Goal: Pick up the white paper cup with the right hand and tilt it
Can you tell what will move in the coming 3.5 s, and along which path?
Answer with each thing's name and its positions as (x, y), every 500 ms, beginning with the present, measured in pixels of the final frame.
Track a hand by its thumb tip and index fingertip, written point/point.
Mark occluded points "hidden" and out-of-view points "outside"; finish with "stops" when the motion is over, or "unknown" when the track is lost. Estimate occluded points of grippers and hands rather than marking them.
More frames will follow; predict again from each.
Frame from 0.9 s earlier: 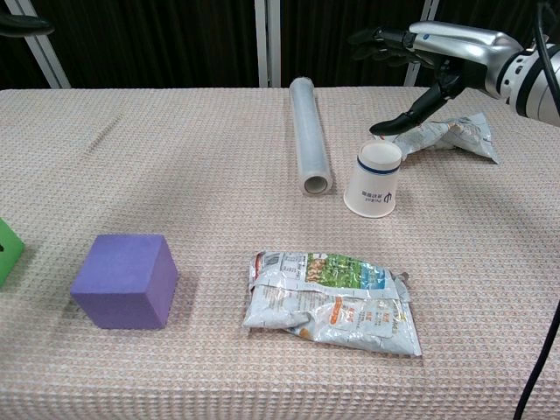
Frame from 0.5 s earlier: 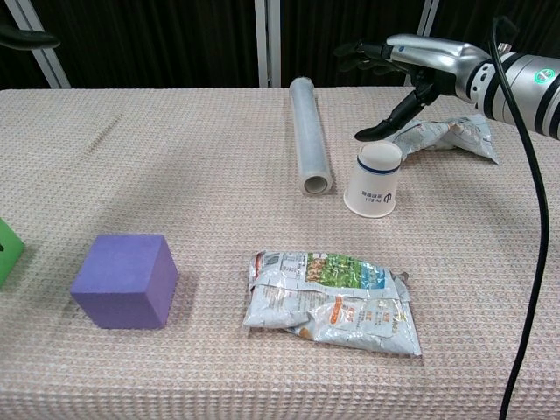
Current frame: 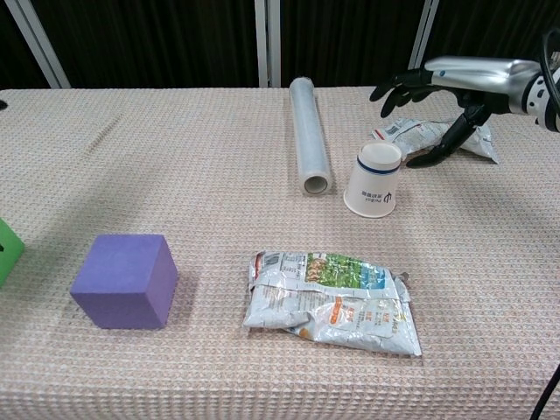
white paper cup: (373, 179) (372, 178) (371, 160) (400, 186) (406, 191) (405, 190) (397, 178) (377, 170)
right robot hand: (408, 165)/(371, 98) (377, 190)/(354, 157) (375, 165)/(361, 132) (410, 197)/(394, 134) (436, 207)/(391, 140) (404, 222)/(364, 167) (382, 199)/(364, 168) (377, 176)/(367, 145)

